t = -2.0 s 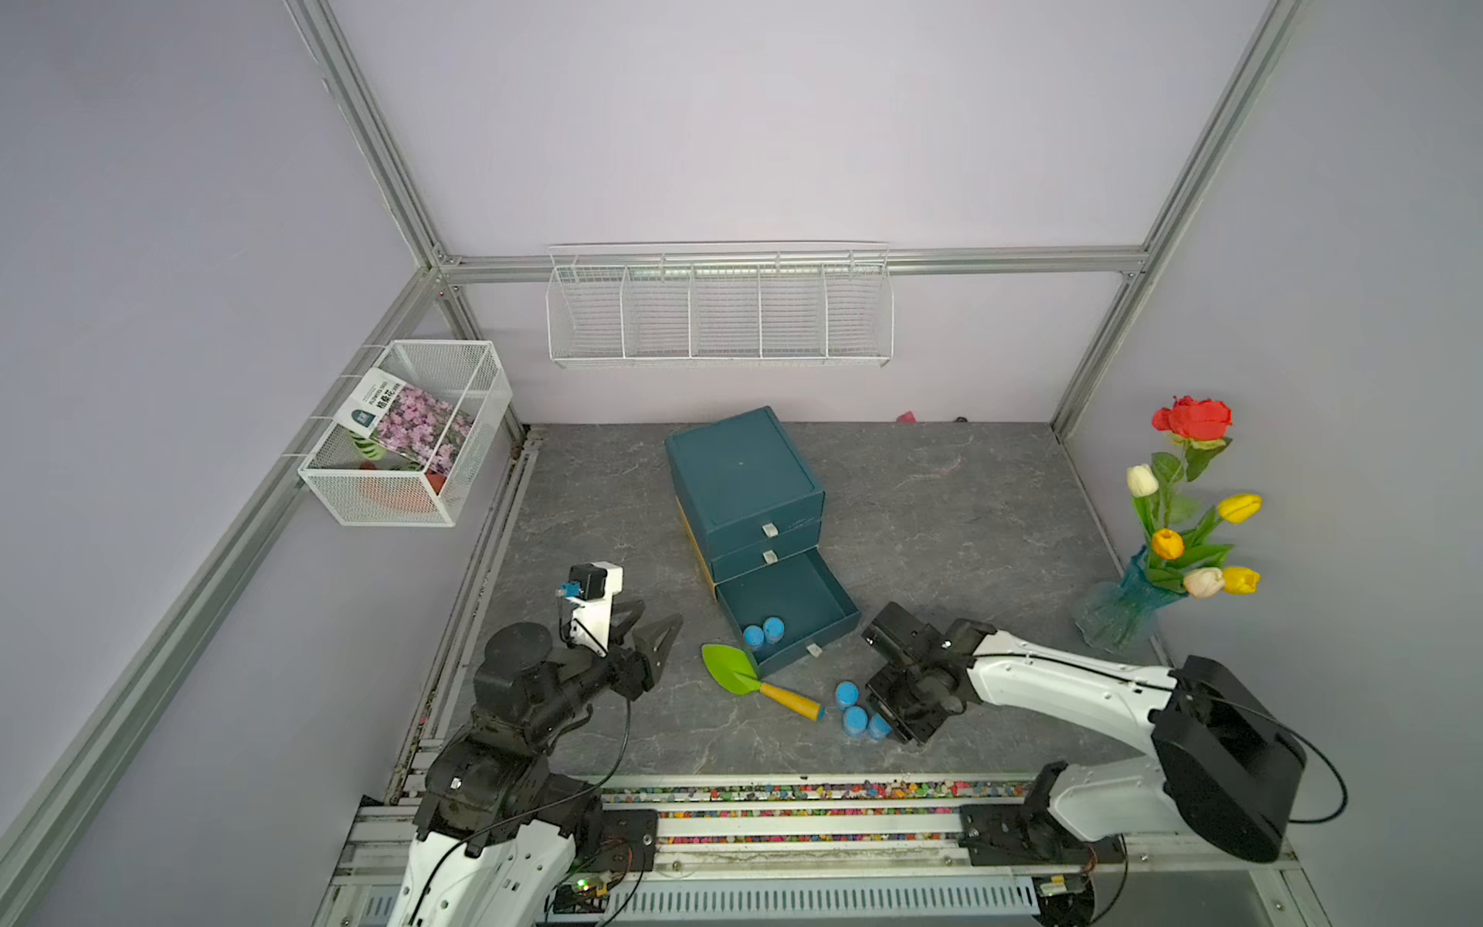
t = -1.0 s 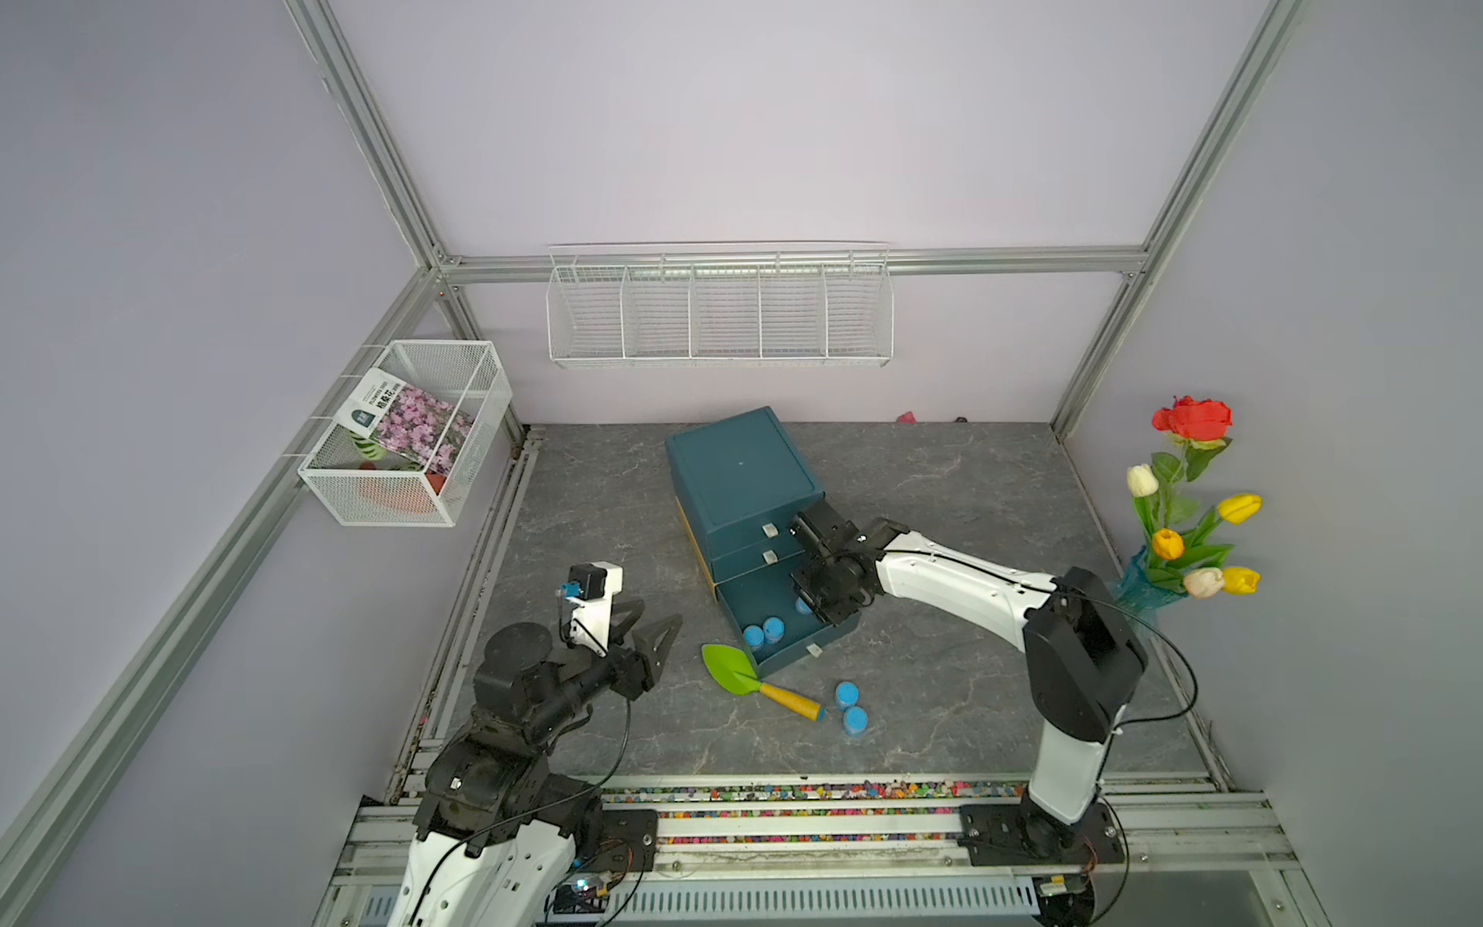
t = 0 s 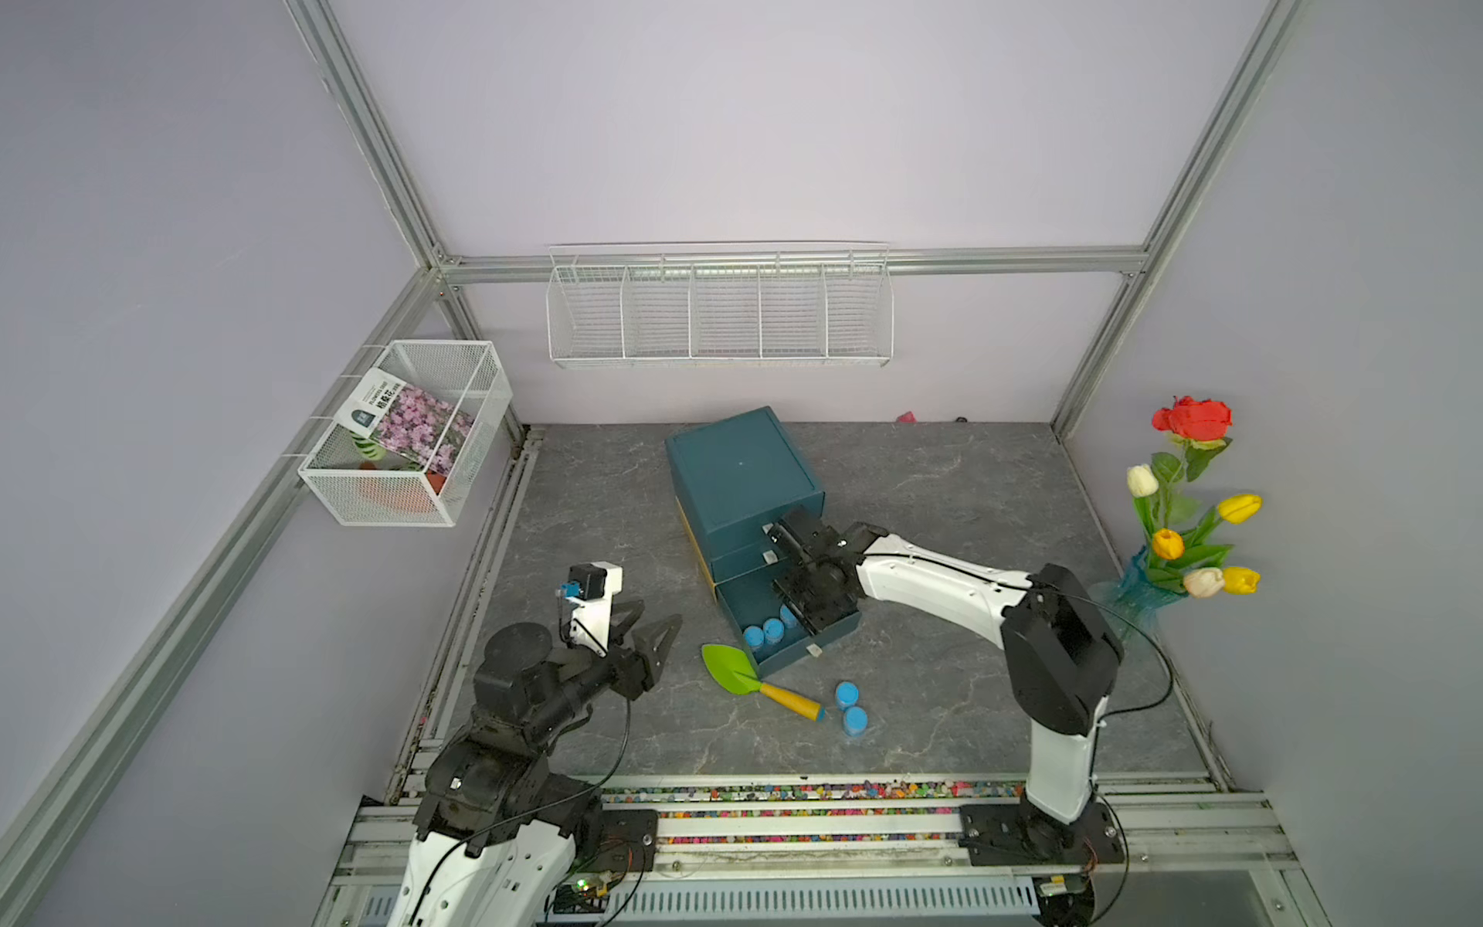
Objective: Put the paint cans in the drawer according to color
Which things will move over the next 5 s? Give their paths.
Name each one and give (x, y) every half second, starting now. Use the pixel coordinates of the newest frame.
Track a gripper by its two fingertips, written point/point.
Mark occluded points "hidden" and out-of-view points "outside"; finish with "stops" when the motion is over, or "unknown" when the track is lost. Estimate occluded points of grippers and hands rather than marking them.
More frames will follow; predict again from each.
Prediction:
blue paint can: (846, 695) (846, 695) (846, 695) (849, 697) (866, 692) (841, 616) (821, 595) (815, 602) (810, 609) stops
right gripper: (779, 598)/(806, 628) (853, 628)/(885, 663) (837, 674)/(877, 694) (836, 687)/(869, 698) (852, 683)/(882, 696) (832, 605)/(857, 622) (812, 584)/(836, 602) (819, 605)/(848, 626) (833, 631)/(870, 654) (846, 672)/(890, 693) (837, 707)/(881, 721)

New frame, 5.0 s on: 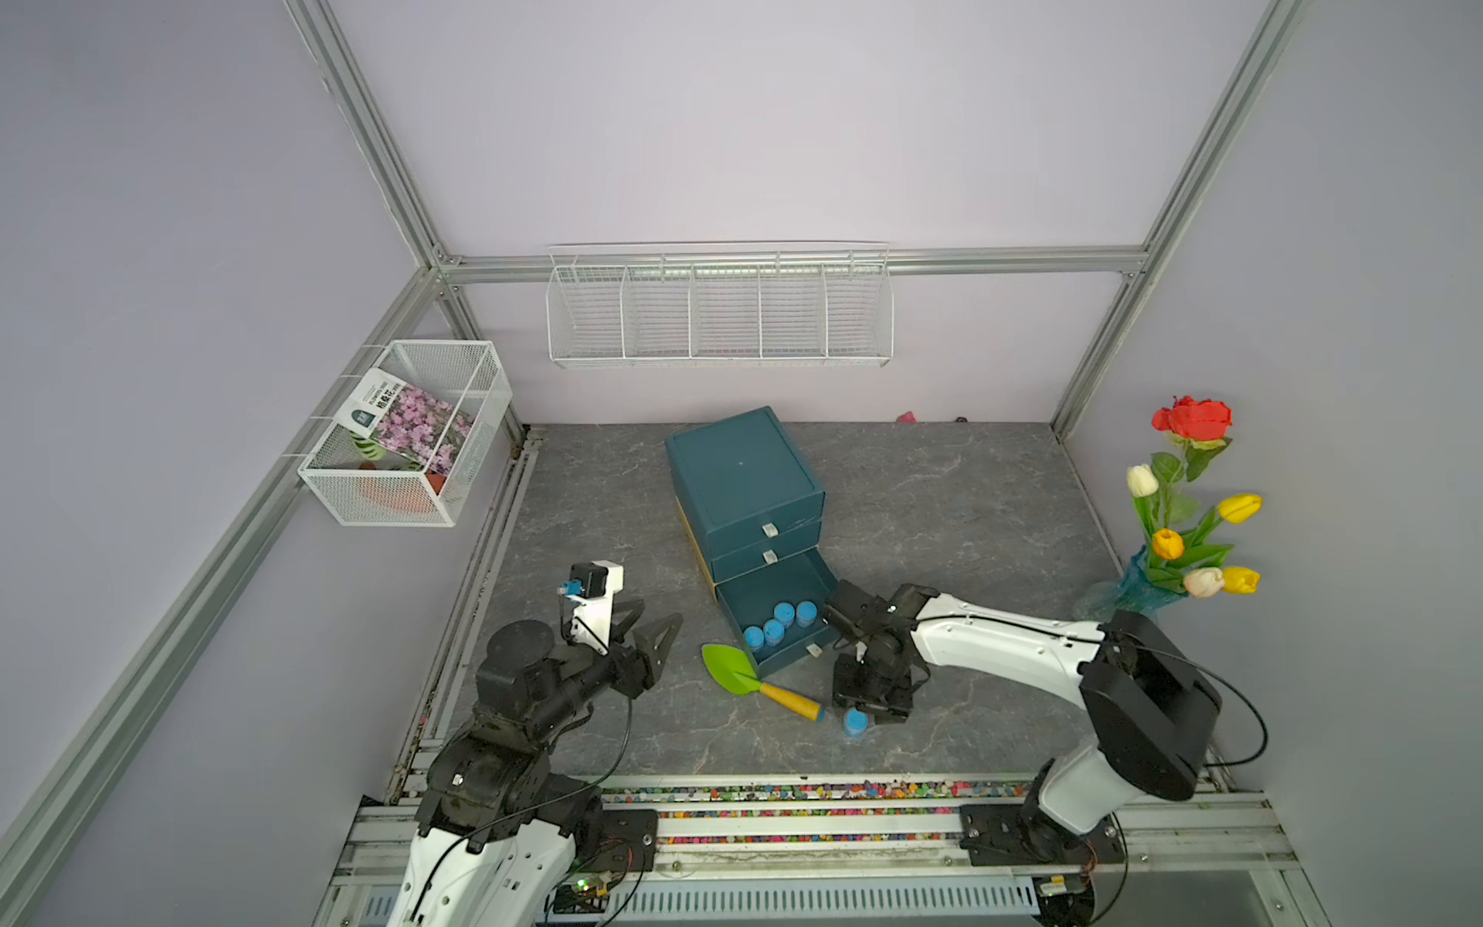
blue paint can: (855, 721) (857, 723) (846, 611) (829, 586) (815, 595) (806, 623) stops
right gripper: (837, 707)/(881, 721) (841, 714)/(874, 721) (835, 600)/(862, 616) (818, 574)/(844, 593) (804, 578)/(830, 597) (798, 591)/(826, 613) (807, 613)/(830, 632) (820, 638)/(836, 652) (828, 657)/(839, 666) (819, 650)/(831, 659) (810, 643)/(822, 653)

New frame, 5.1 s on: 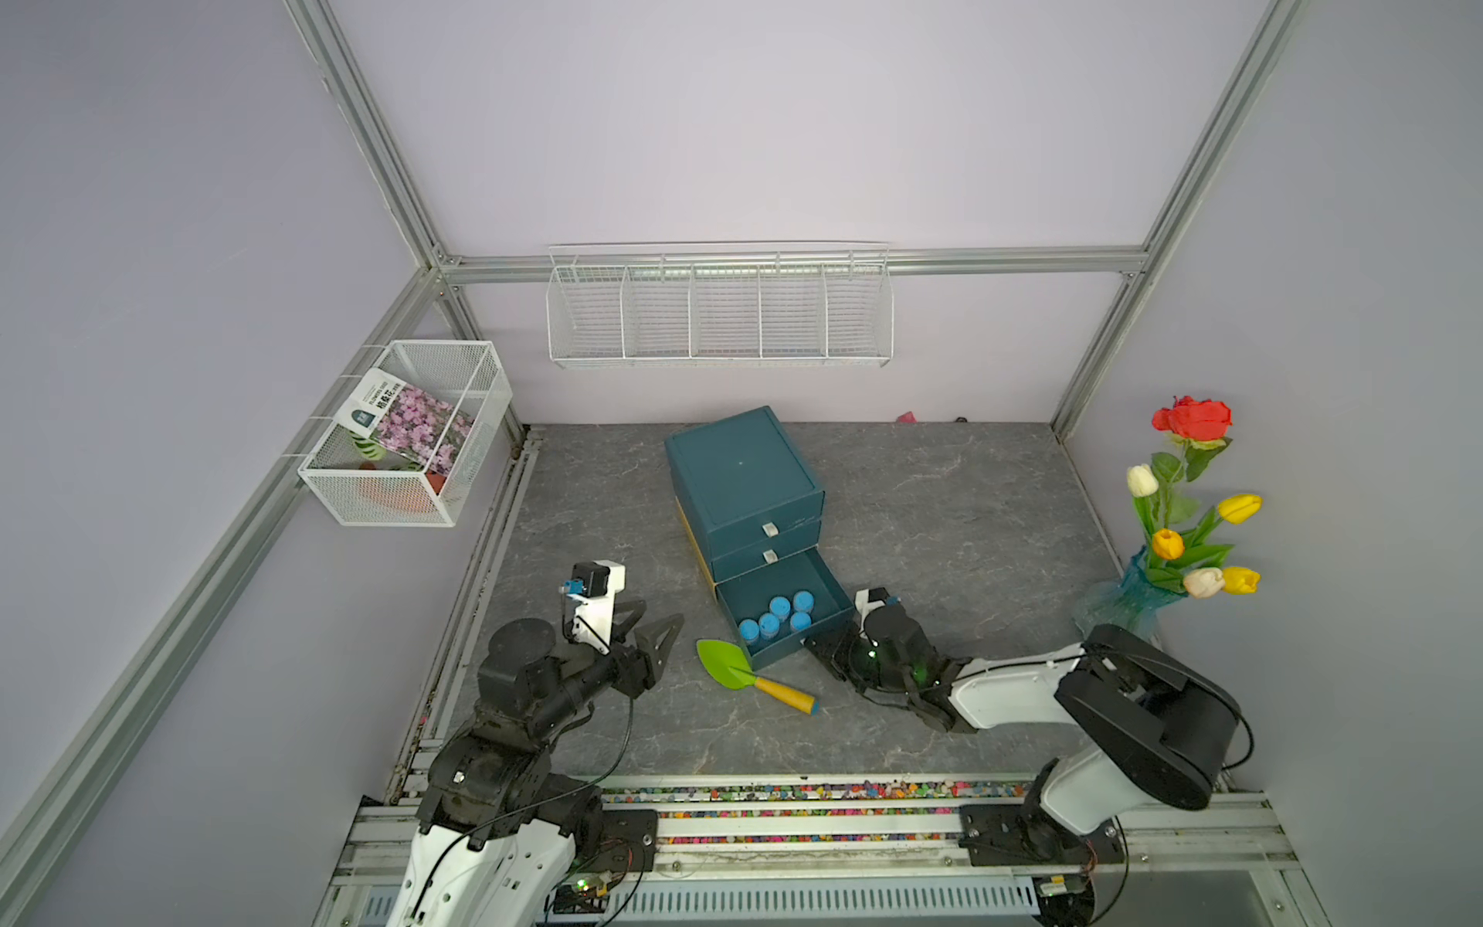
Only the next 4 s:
blue paint can: (799, 621) (779, 598) hidden hidden hidden hidden hidden hidden hidden
blue paint can: (748, 630) (730, 603) hidden hidden hidden hidden hidden hidden hidden
blue paint can: (769, 626) (748, 598) hidden hidden hidden hidden hidden hidden hidden
teal drawer: (781, 605) (767, 582) (758, 569) stops
left gripper: (644, 600)/(681, 614) (644, 600)/(681, 614) (644, 600)/(681, 614) (644, 600)/(681, 614) (638, 598)/(677, 612) (587, 561)/(636, 563) (539, 588)/(606, 566) (543, 577)/(610, 558) (545, 563)/(607, 545)
right gripper: (809, 642)/(820, 651) (783, 614)/(795, 623) (772, 590)/(784, 600) (767, 580)/(779, 589) (812, 543)/(824, 556) (931, 532)/(947, 542) (964, 561)/(980, 564) stops

